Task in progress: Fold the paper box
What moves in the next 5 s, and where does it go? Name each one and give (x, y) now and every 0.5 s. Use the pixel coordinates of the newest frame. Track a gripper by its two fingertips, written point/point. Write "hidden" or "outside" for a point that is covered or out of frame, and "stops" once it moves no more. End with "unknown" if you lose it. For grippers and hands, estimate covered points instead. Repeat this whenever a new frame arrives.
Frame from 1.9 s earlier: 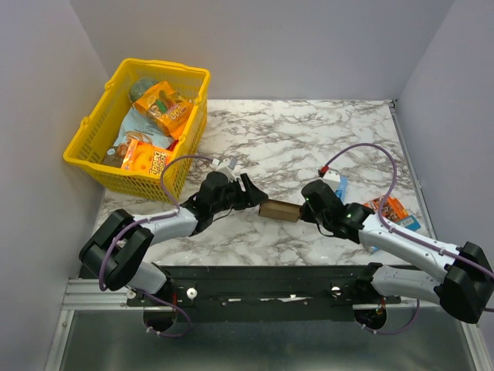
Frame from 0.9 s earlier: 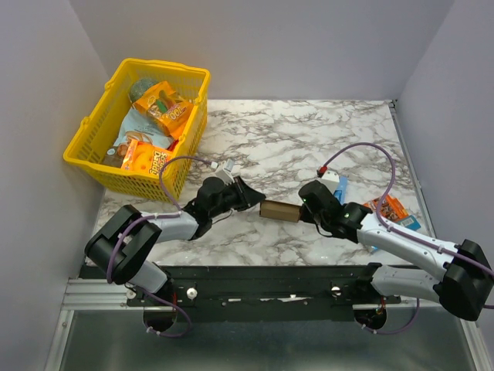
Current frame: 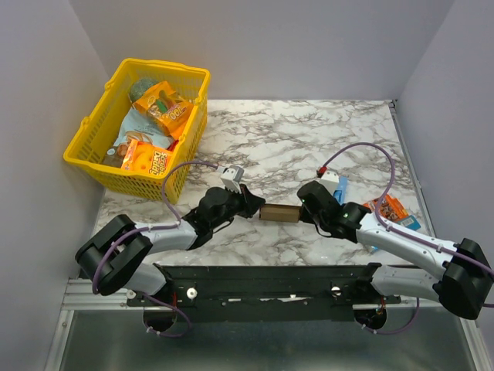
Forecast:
robot's right gripper: (301, 210)/(301, 210) (302, 210)/(302, 210) (304, 211)/(305, 211) (297, 204)/(313, 208) (294, 204)/(311, 214) (290, 208)/(303, 222) (291, 205)/(299, 221) (293, 203)/(300, 220) (294, 205)/(298, 215) (294, 205)/(296, 210) (294, 205)/(295, 209)

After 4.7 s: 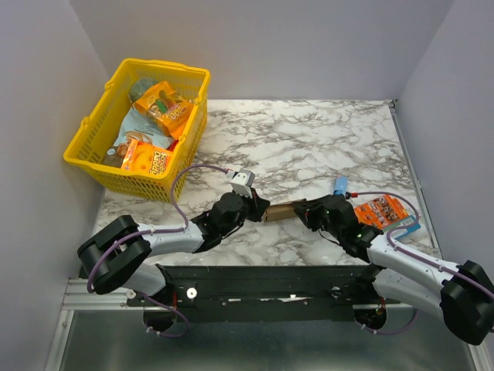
brown paper box: (284, 211) (284, 210) (284, 209) (283, 209) (283, 209) (283, 209) (283, 209) (284, 209) (286, 207) (290, 204) (295, 203)
robot's left gripper: (269, 203)/(269, 203) (269, 205)/(269, 205) (262, 205)/(270, 208) (246, 209)/(261, 209) (256, 209)/(269, 207) (261, 212)/(270, 209) (258, 211)/(268, 206) (262, 209)/(268, 205) (264, 206)/(267, 204) (270, 198)/(273, 198) (275, 195)/(277, 195)
robot's right gripper: (294, 205)/(295, 210) (294, 206)/(295, 209) (293, 207)/(294, 209) (293, 207)/(294, 209) (293, 207)/(294, 209) (293, 206)/(293, 208) (292, 206)/(293, 208) (292, 206)/(293, 208) (292, 206)/(293, 208) (295, 204)/(296, 207) (295, 206)/(304, 218)

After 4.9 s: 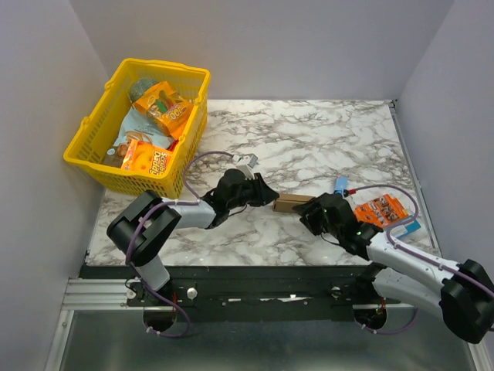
robot's right gripper: (295, 207)/(301, 217) (314, 189)/(328, 200) (319, 198)/(326, 205) (316, 198)/(322, 203) (315, 197)/(321, 201) (314, 196)/(319, 200) (315, 195)/(318, 198) (317, 197)/(319, 199) (318, 199)/(319, 200) stops

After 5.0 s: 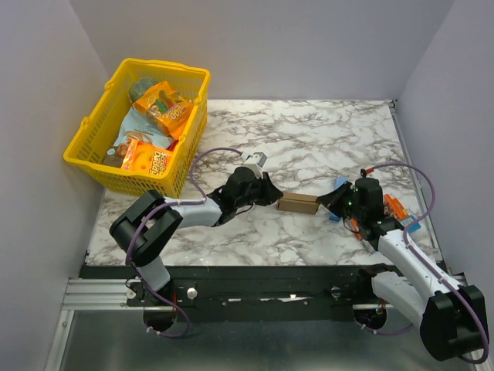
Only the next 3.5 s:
robot's left gripper: (279, 195)/(281, 195) (281, 196)/(282, 197) (281, 196)/(282, 197) (281, 196)/(282, 197) (281, 196)/(282, 196) (281, 195)/(282, 196) (281, 196)/(282, 196) (267, 216)/(278, 220)
robot's right gripper: (320, 200)/(320, 201) (317, 202)/(328, 209) (318, 201)/(327, 209) (321, 201)/(327, 208) (322, 203)/(324, 205) (322, 202)/(322, 202) (323, 203)/(323, 203) (320, 214)/(332, 222)

